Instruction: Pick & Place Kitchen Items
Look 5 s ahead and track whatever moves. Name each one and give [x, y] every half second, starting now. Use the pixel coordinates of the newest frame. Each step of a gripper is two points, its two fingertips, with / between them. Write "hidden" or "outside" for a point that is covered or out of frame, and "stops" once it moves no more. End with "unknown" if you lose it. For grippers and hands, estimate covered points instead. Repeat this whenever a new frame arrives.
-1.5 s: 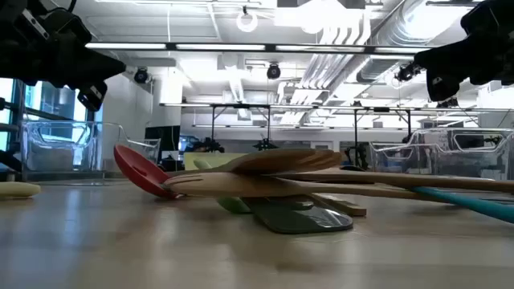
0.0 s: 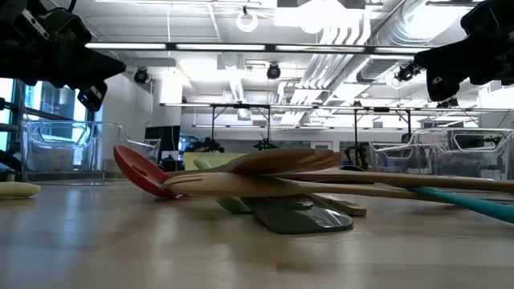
robot's left gripper: [123, 68]/[123, 68] [123, 68]/[123, 68] [123, 68]/[123, 68] [123, 68]/[123, 68] [123, 68]/[123, 68] [124, 67]/[124, 67] [130, 69]/[130, 69] [136, 73]/[136, 73] [136, 69]/[136, 69] [136, 70]/[134, 63] [136, 61]/[123, 35]
robot's right gripper: [416, 60]/[416, 61] [416, 61]/[416, 61] [416, 60]/[416, 60] [416, 60]/[416, 60] [430, 29]/[430, 29] [424, 28]/[424, 28] [421, 29]/[419, 32] outside/[416, 9] outside [356, 3]/[350, 16] [348, 56]/[341, 66]

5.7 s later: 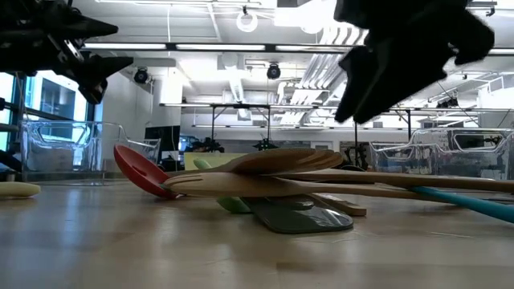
long wooden spoon: [381, 177] [381, 177] [381, 177] [380, 178] [378, 177] [374, 169] [368, 157] [336, 107] [304, 58] [281, 59] [265, 92]
teal plastic spoon: [419, 193] [419, 193] [421, 192] [421, 191] [411, 192] [405, 192] stops
robot's left gripper: [133, 59]/[118, 31] [137, 65]/[127, 39] [138, 70]/[129, 46] [137, 69]/[127, 45] [137, 69]/[127, 44] [136, 72]/[126, 47] [136, 72]/[127, 47] [137, 71]/[127, 48] [137, 70]/[127, 48] [136, 37]/[126, 20] [137, 47]/[126, 29]
robot's right gripper: [353, 127]/[337, 126] [347, 153]/[335, 147] [348, 184]/[337, 175] [345, 190]/[334, 180] [344, 188]/[339, 184] [336, 184]/[334, 182] [323, 154]/[322, 153] [307, 37]/[307, 40] [276, 24]/[277, 24] [243, 39]/[244, 39] [248, 99]/[248, 98]

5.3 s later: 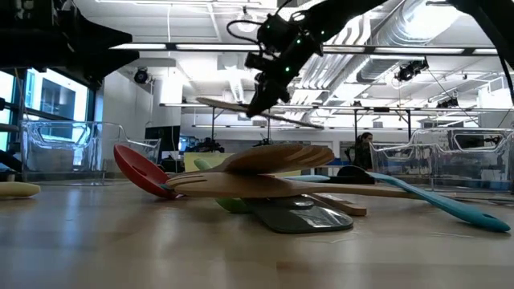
long wooden spoon: [255, 112] [251, 128] [249, 139] [248, 147] [247, 157] hidden hidden hidden hidden hidden hidden
robot's left gripper: [139, 53]/[132, 37] [139, 54]/[132, 39] [139, 55]/[133, 40] [139, 61]/[132, 47] [139, 64]/[131, 50] [139, 67]/[131, 53] [138, 66]/[129, 48] [126, 37]/[110, 2] [78, 74]/[76, 34] outside outside
robot's right gripper: [247, 115]/[247, 114] [241, 127]/[241, 124] [245, 146]/[244, 142] [244, 158]/[241, 153] [244, 164]/[240, 157] [246, 158]/[243, 151] [244, 101]/[244, 95] [280, 30]/[275, 44] outside outside outside

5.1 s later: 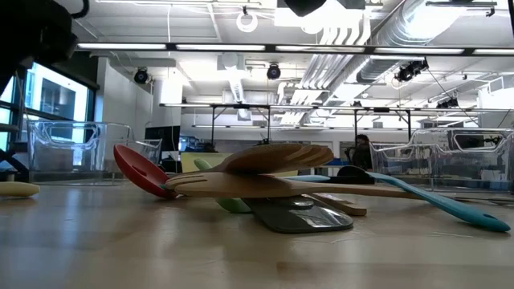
knife with cream handle: [13, 189] [13, 189] [13, 189] [13, 189] [13, 189] [13, 189] [13, 189] [13, 189] [16, 190] [22, 142] [28, 82]
robot's left gripper: outside outside outside outside outside/[2, 187] outside outside outside outside outside outside
robot's right gripper: outside outside outside outside outside outside [400, 3]/[367, 20] [400, 2]/[368, 20] [400, 2]/[367, 19] [401, 6]/[368, 23] outside

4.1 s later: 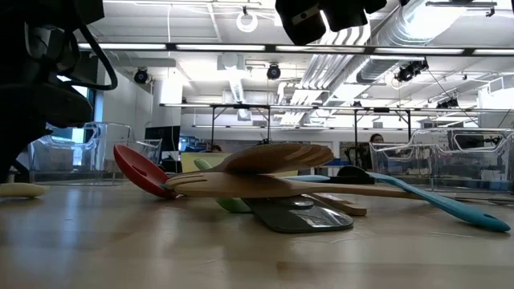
knife with cream handle: [17, 190] [23, 130] [29, 70] [60, 31] [97, 38] [114, 55] [127, 74] [129, 104] [119, 137] [110, 157] [103, 175]
robot's left gripper: outside outside [5, 72]/[13, 71] [92, 35]/[98, 34] [140, 41]/[144, 40] [130, 44]/[134, 45] [138, 58]/[142, 58] [132, 110]/[136, 110] [122, 140]/[126, 140] [115, 144]/[130, 142] [133, 110]/[150, 103]
robot's right gripper: [400, 2]/[367, 19] [401, 6]/[368, 22] outside outside outside outside [335, 4]/[327, 9] [333, 6]/[324, 11] [322, 11]/[314, 16] [332, 6]/[323, 12] [337, 4]/[328, 10]

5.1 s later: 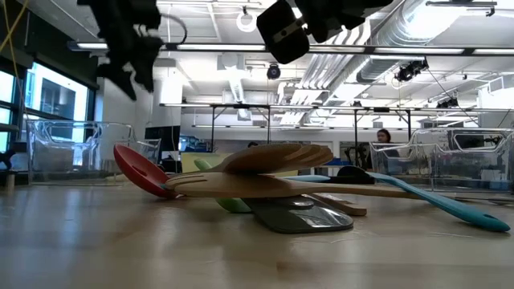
robot's left gripper: [139, 98]/[154, 89] [157, 69]/[161, 52] [129, 87]/[121, 67] [120, 72]/[100, 45] [118, 76]/[94, 53] [112, 82]/[85, 64] [107, 102]/[81, 91] stops
robot's right gripper: [336, 5]/[327, 11] [320, 63]/[314, 70] [400, 35]/[367, 77] [385, 115]/[390, 124] [372, 135]/[390, 138] [371, 155]/[396, 157] [366, 162]/[404, 163] [372, 182]/[410, 179] [368, 194]/[405, 190] [369, 193]/[392, 191] [379, 192]/[381, 192]

